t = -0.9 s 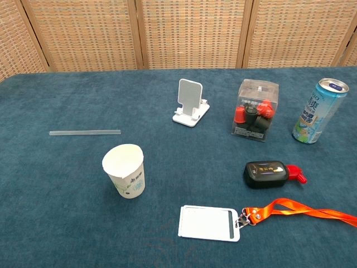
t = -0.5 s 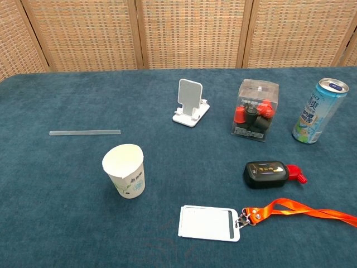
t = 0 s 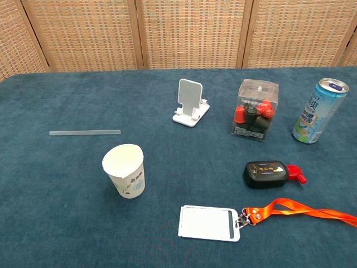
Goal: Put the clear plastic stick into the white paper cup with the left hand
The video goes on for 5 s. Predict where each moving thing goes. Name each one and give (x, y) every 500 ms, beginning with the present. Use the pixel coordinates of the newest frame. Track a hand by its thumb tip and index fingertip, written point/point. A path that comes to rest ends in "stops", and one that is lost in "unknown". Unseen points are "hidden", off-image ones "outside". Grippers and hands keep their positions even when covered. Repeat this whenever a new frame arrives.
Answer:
clear plastic stick: (85, 132) (85, 132) (85, 132) (85, 132) (85, 132) (85, 132) (86, 130) (119, 98) (134, 92) (134, 104) (126, 126)
left robot hand: outside (41, 100)/(51, 84) (83, 111)/(89, 102) (85, 129)/(90, 122) (87, 133)/(91, 127) (87, 136)/(91, 130) (88, 132)/(91, 127) (118, 101)/(122, 95) (131, 100)/(137, 94) (132, 116)/(139, 109) (125, 135)/(132, 127)

